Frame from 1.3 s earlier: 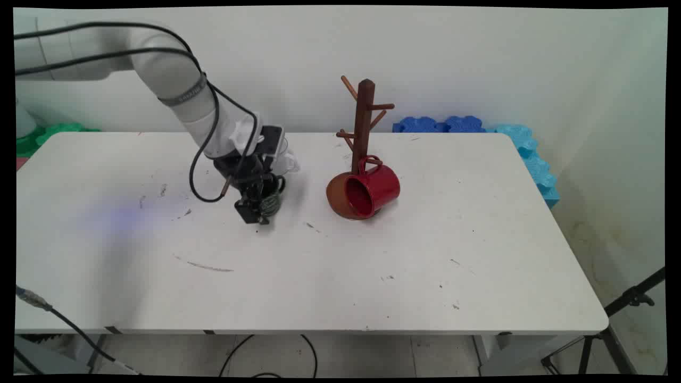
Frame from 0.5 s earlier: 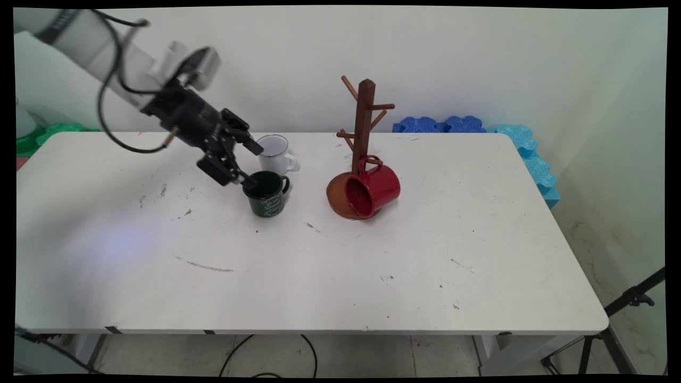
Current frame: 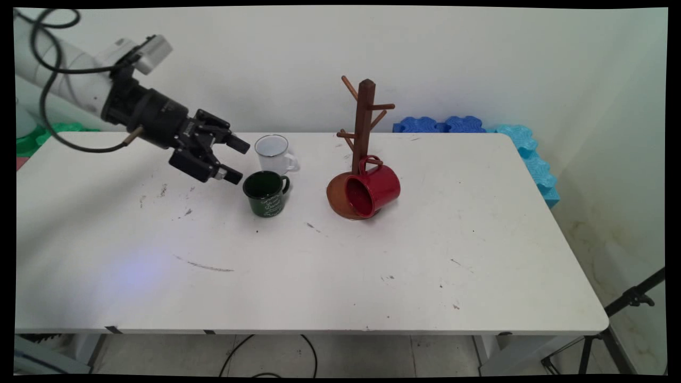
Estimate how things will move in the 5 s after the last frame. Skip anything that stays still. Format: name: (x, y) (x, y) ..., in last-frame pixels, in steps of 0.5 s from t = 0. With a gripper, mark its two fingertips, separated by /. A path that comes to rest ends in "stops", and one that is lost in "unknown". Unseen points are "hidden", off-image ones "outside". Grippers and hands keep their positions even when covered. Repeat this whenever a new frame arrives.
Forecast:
robot gripper: (240, 179)/(248, 148) (260, 175)/(261, 148) (280, 171)/(274, 149) (300, 169)/(287, 150) (323, 178)/(305, 159) (345, 186)/(322, 168) (361, 198)/(336, 180) (374, 203)/(350, 186) (386, 203)/(361, 187) (393, 201)/(370, 188) (389, 197)/(383, 194)

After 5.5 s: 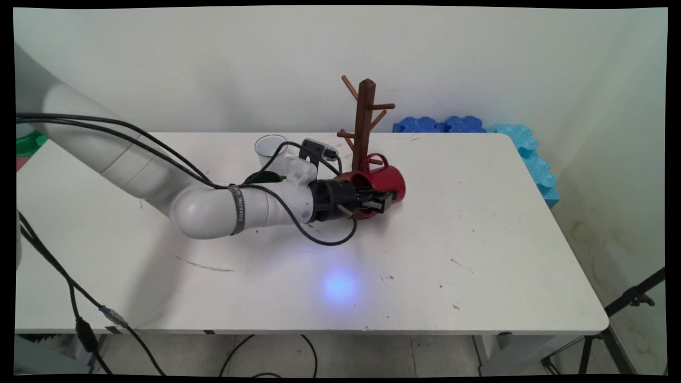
red mug: (378, 188) (387, 187) (372, 178) (355, 168) (345, 169) (338, 178) (305, 182) (264, 185) (253, 203) (256, 213) (259, 222)
robot gripper: (395, 197)/(389, 194) (404, 200)/(398, 197) (387, 193)/(382, 189) (368, 185)/(365, 181) (356, 188)/(353, 183) (340, 202)/(338, 197) (299, 209)/(299, 203) (256, 211)/(256, 205) (245, 228)/(246, 222) (248, 236)/(250, 231) (252, 245)/(253, 239)

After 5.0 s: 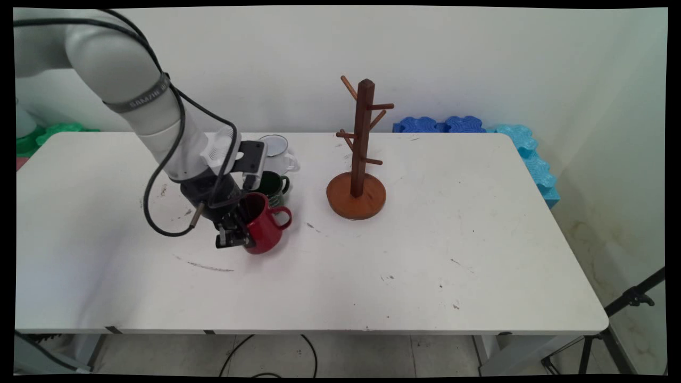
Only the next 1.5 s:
red mug: (259, 222) (262, 226) (266, 231) (271, 235)
robot gripper: (252, 245)/(253, 239) (257, 248)/(258, 243) (261, 254)/(262, 248) (263, 265)/(274, 238)

